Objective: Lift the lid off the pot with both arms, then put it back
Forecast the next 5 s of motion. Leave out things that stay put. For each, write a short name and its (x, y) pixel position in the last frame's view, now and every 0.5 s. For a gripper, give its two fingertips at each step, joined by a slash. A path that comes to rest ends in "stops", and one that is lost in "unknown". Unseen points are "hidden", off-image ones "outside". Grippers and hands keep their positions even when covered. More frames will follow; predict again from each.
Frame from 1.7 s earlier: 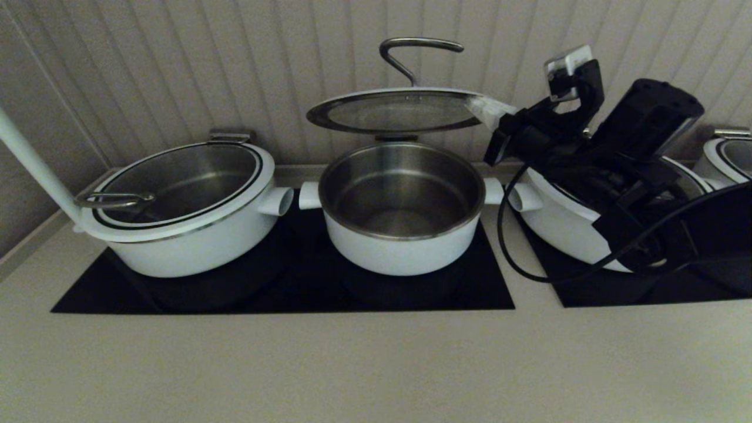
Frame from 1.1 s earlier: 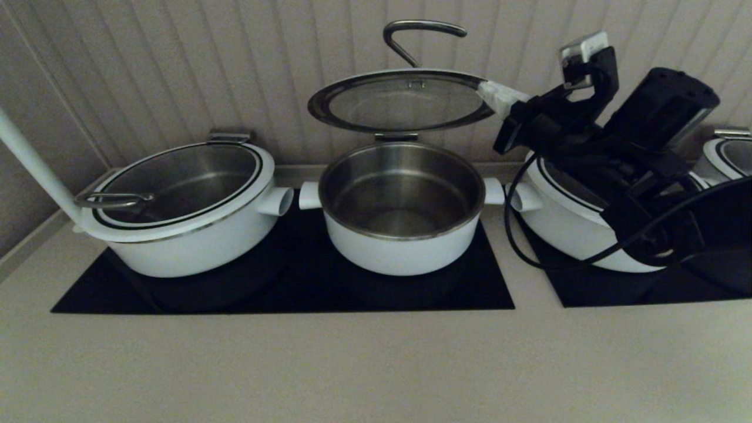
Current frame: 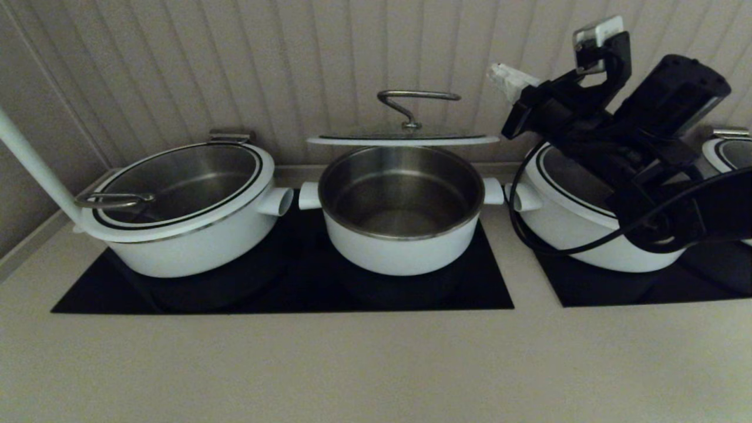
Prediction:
glass pot lid with white rim and metal handle: (403, 136) (403, 139) (403, 139) (403, 139) (403, 139) (403, 139) (403, 134) (404, 129) (404, 123) (404, 104) (404, 93)
robot's right gripper: (489, 65)/(490, 64) (494, 89)/(496, 88) (520, 112)/(522, 111) (530, 214)/(531, 212) (519, 213)/(521, 211) (488, 171)/(489, 170) (469, 163)/(471, 162) (462, 145)/(463, 144) (464, 122)/(465, 121) (465, 91)/(466, 90) (466, 76)/(467, 75)

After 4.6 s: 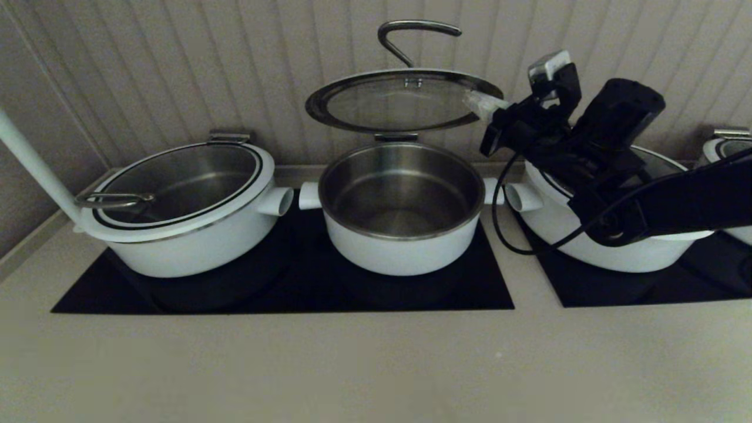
glass pot lid with white rim and metal handle: (404, 100) (404, 91) (404, 83) (404, 75) (403, 70) (403, 69) (403, 67) (403, 74) stops
robot's right gripper: (465, 87)/(467, 86) (467, 73)/(468, 72) (478, 58)/(480, 57) (484, 59)/(485, 58) (484, 53)/(486, 52) (486, 53)/(488, 52) (488, 48)/(490, 47) (488, 59)/(490, 58) (493, 74)/(494, 72) (497, 104)/(499, 103) (555, 119)/(556, 118)

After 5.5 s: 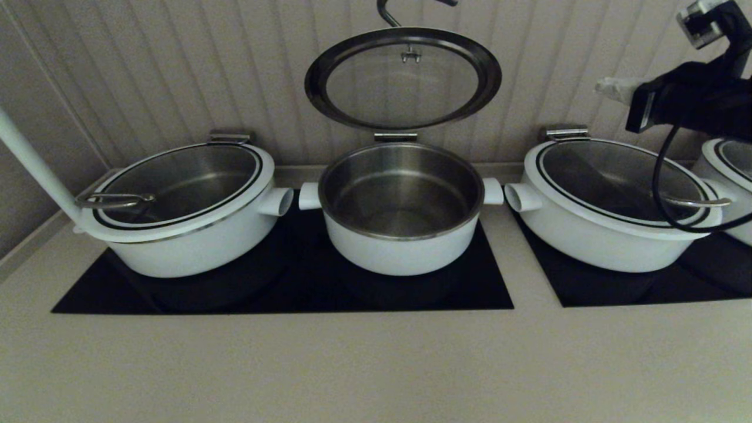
robot's right gripper: (592, 80)/(594, 79) (601, 47)/(603, 46) (561, 33)/(562, 31) (506, 42)/(507, 40) (514, 42)/(515, 40) (525, 38)/(527, 36) (515, 51)/(516, 49) (505, 62)/(506, 61) (493, 66)/(494, 64) (492, 62)/(493, 61) (501, 48)/(502, 46)

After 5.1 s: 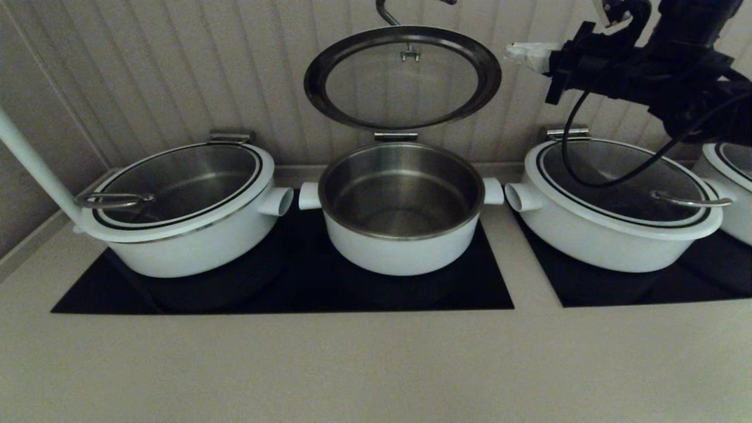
glass pot lid with white rim and metal handle: (403, 78) (403, 79) (403, 78) (402, 83) (403, 97) (403, 99) (403, 101) (403, 105) (403, 119) (403, 132) (402, 145)
robot's right gripper: (502, 45)/(503, 43) (515, 16)/(516, 14) (491, 41)/(493, 40) (482, 52)/(483, 51) (476, 59)/(477, 57) (477, 58)/(478, 56) (472, 59)/(472, 57) (460, 70)/(461, 69) (457, 92)/(458, 91) (456, 112)/(457, 111) (457, 129)/(457, 128)

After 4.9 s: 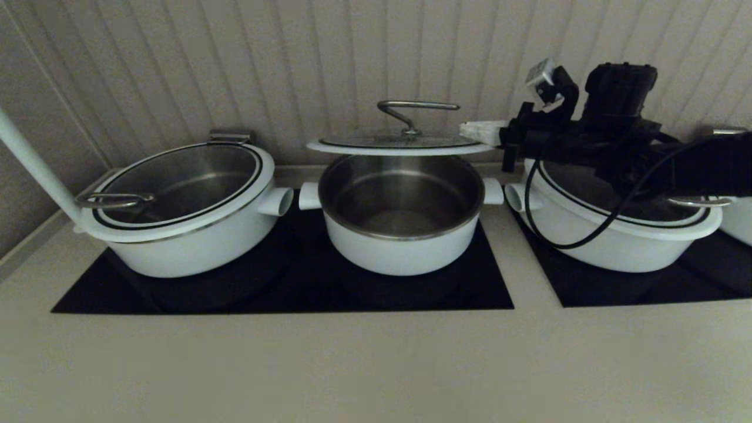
glass pot lid with white rim and metal handle: (402, 142) (401, 152) (401, 164) (401, 172) (401, 181) (401, 188) stops
robot's right gripper: (456, 125)/(457, 123) (456, 137)/(457, 136) (455, 151)/(456, 150) (456, 165)/(456, 164) (451, 182)/(451, 180) (449, 204)/(449, 202) (451, 218)/(452, 217) (472, 197)/(472, 196) (521, 126)/(522, 125) (690, 93)/(693, 93) outside

